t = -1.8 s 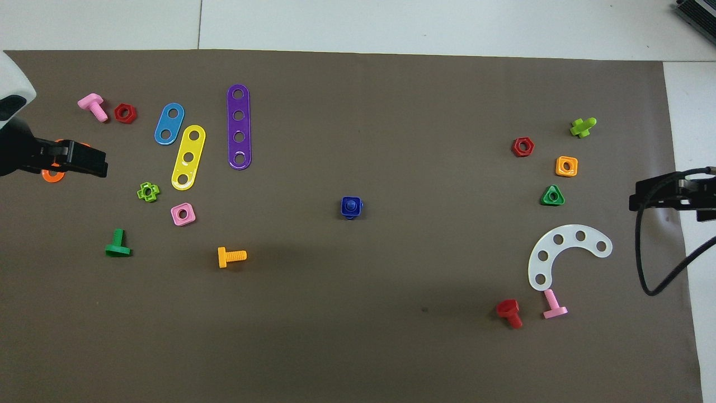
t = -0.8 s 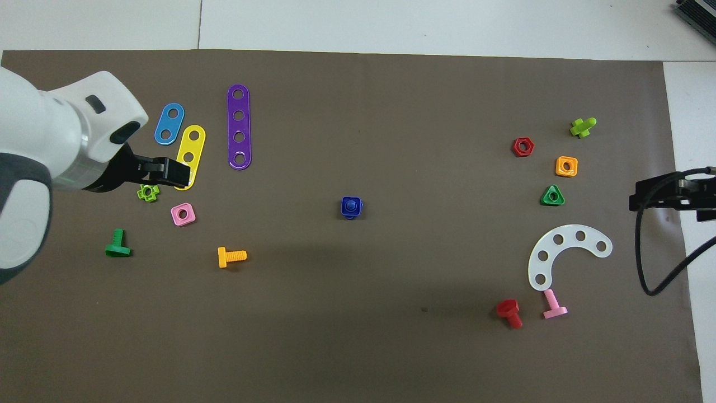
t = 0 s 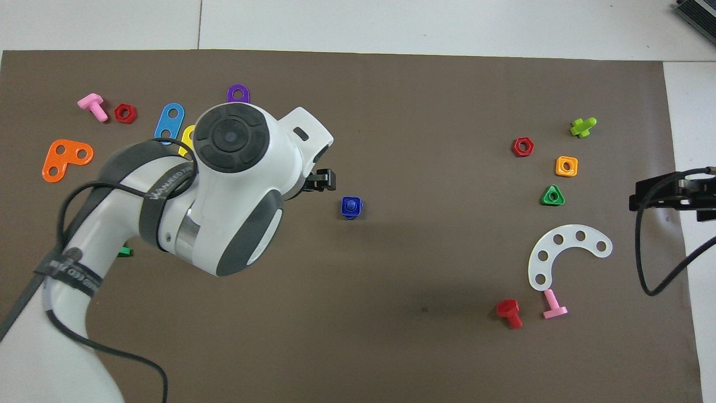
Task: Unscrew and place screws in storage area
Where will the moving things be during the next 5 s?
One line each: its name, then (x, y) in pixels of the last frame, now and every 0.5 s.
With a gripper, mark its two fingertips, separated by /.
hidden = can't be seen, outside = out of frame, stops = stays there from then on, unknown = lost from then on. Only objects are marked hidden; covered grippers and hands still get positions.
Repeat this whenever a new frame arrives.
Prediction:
robot's left gripper: (320, 184)/(274, 185) (366, 189)/(326, 187) (364, 191)/(328, 188) (364, 198)/(331, 194) (367, 203)/(336, 199) (364, 205)/(335, 201) (361, 205)/(335, 202) stops

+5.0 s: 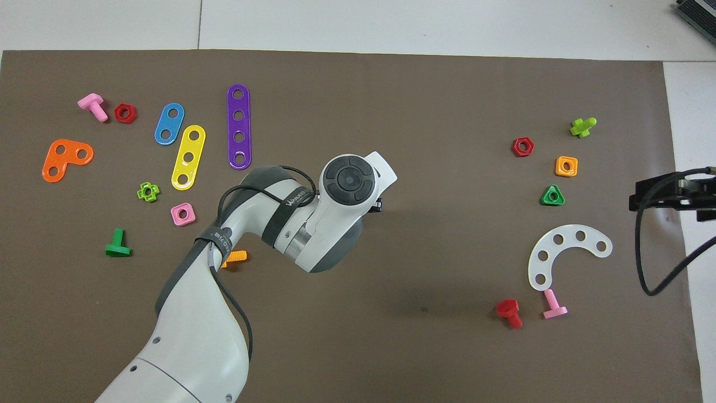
blue square nut: hidden hidden hidden (308, 186) (278, 184) (237, 185) (235, 194) stops
robot's left gripper: (356, 205)/(337, 203) (353, 204)/(333, 202) (356, 205)/(335, 203) (339, 193)/(318, 191) (281, 174)/(261, 170) (246, 184)/(227, 179) (239, 193)/(216, 186) (214, 172)/(173, 163) (135, 167)/(87, 161) (94, 185)/(39, 180) (83, 198)/(24, 195)
robot's right gripper: (698, 213)/(635, 203) (698, 213)/(635, 203) (698, 213)/(635, 203) (698, 213)/(635, 203) (698, 212)/(634, 202) (598, 184)/(541, 179) (424, 187)/(377, 179) (382, 195)/(339, 190) (359, 208)/(333, 208) (356, 211)/(339, 210) (355, 213)/(338, 214)

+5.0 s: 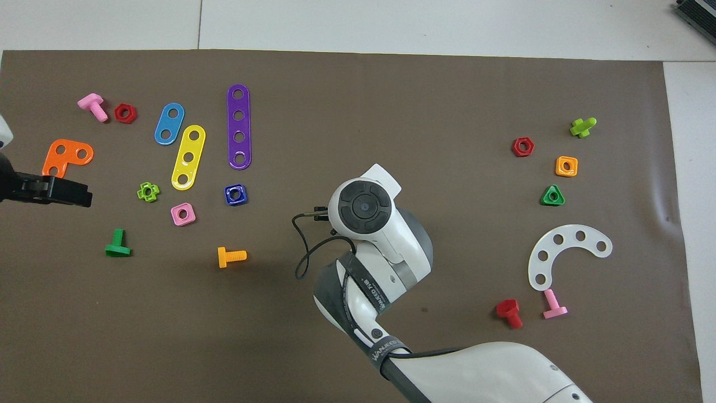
blue screw: hidden hidden hidden hidden hidden hidden (484, 171) (514, 194) (524, 208) stops
robot's left gripper: (83, 198)/(24, 195) (84, 200)/(25, 196) (84, 200)/(24, 197) (77, 195)/(16, 192) (62, 182)/outside (57, 161)/outside (72, 174)/(12, 172) (73, 177)/(13, 174) (76, 179)/(16, 177) (80, 187)/(21, 185) (80, 187)/(21, 185)
robot's right gripper: (355, 213)/(338, 214) (346, 213)/(346, 213) (348, 208)/(337, 208) (352, 202)/(337, 203) (348, 202)/(340, 202) (348, 201)/(340, 201) (442, 168)/(433, 167) (532, 195)/(524, 194) (530, 209)/(523, 208) (539, 199)/(510, 196) (623, 177)/(574, 169)

